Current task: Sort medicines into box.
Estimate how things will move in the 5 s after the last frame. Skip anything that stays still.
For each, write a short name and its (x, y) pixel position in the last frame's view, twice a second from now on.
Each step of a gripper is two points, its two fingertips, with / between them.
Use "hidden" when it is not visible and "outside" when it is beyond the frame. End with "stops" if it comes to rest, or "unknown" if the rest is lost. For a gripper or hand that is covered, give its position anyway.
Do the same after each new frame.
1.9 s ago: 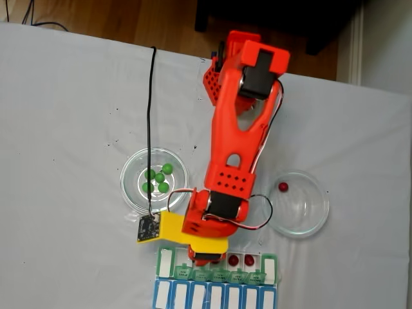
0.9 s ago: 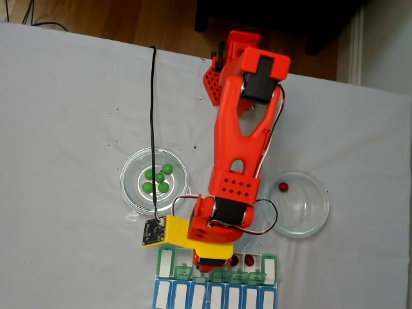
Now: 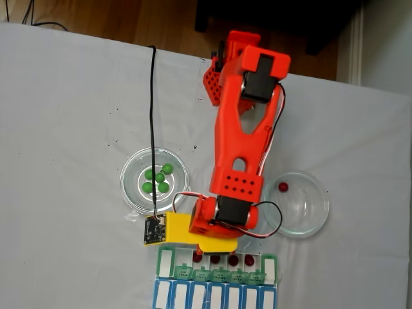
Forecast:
red pill: (283, 187) hidden (283, 187) hidden hidden hidden hidden hidden (299, 215) hidden hidden
robot gripper: (200, 254)/(202, 245) (269, 218)/(265, 207) (301, 186)/(293, 173) (302, 195)/(293, 182) (299, 200)/(291, 187) (297, 203)/(290, 191) (298, 208)/(291, 195) (298, 208)/(292, 197) (299, 207)/(293, 197) (299, 209)/(293, 197) (301, 211)/(294, 200)

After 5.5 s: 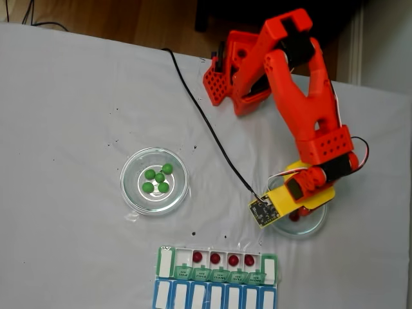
red pill: (294, 216) (292, 218) (289, 220) (287, 220) (287, 221) (288, 221) (288, 222) (288, 222) (288, 222) (288, 223) hidden
robot gripper: (302, 214)/(294, 202) (303, 215)/(295, 202) (304, 215)/(295, 203) (301, 220)/(292, 208) (297, 226)/(287, 213) (296, 226)/(286, 214) (295, 227)/(286, 215) (294, 227)/(286, 216) (293, 227)/(286, 216) (292, 225)/(286, 215) (291, 220)/(285, 211)

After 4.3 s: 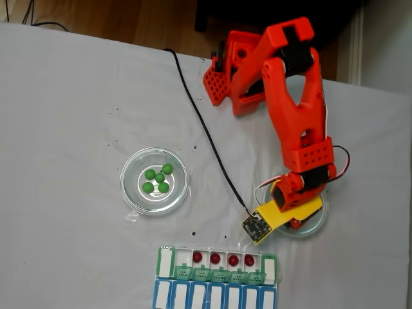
red pill: (288, 223) hidden hidden hidden hidden hidden hidden hidden hidden (182, 255) (182, 255)
robot gripper: (293, 227)/(286, 217) (291, 222)/(285, 213) (290, 217)/(285, 208) (271, 221)/(267, 212) (239, 239)/(238, 229) (198, 259)/(199, 249) (188, 266)/(189, 255) (187, 271)/(187, 258) (185, 276)/(186, 260) (169, 243)/(173, 232) (154, 190)/(159, 180)

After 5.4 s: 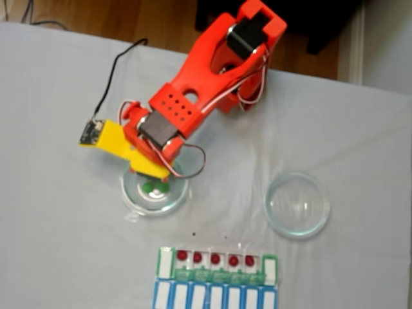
robot gripper: (145, 173)/(150, 163) (152, 182)/(153, 171) (156, 192)/(156, 181) (158, 198)/(156, 183) (158, 203)/(156, 185) (159, 202)/(157, 184) (160, 200)/(158, 184) (160, 200)/(158, 184) (160, 199)/(158, 185) stops

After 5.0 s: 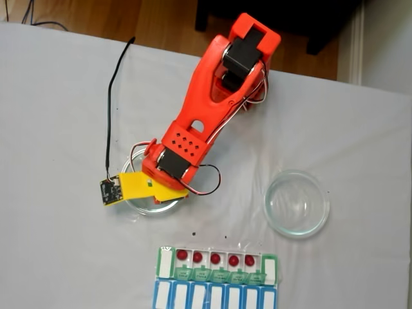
robot gripper: (160, 199)/(158, 188) (160, 199)/(158, 189) (159, 200)/(158, 190) (187, 222)/(186, 212) (230, 247)/(228, 236) (242, 258)/(240, 247) (249, 269)/(247, 259) (250, 273)/(248, 262) (251, 276)/(249, 265) (252, 278)/(250, 267) (253, 280)/(250, 269)

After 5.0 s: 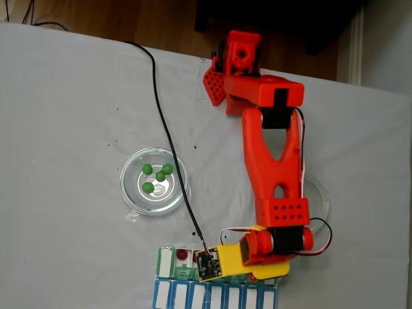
robot gripper: (253, 280)/(250, 269) (254, 284)/(250, 269) (253, 284)/(250, 267) (243, 270)/(241, 257) (211, 250)/(210, 239) (188, 226)/(187, 216) (161, 213)/(161, 202) (153, 198)/(152, 186) (152, 192)/(150, 179) stops

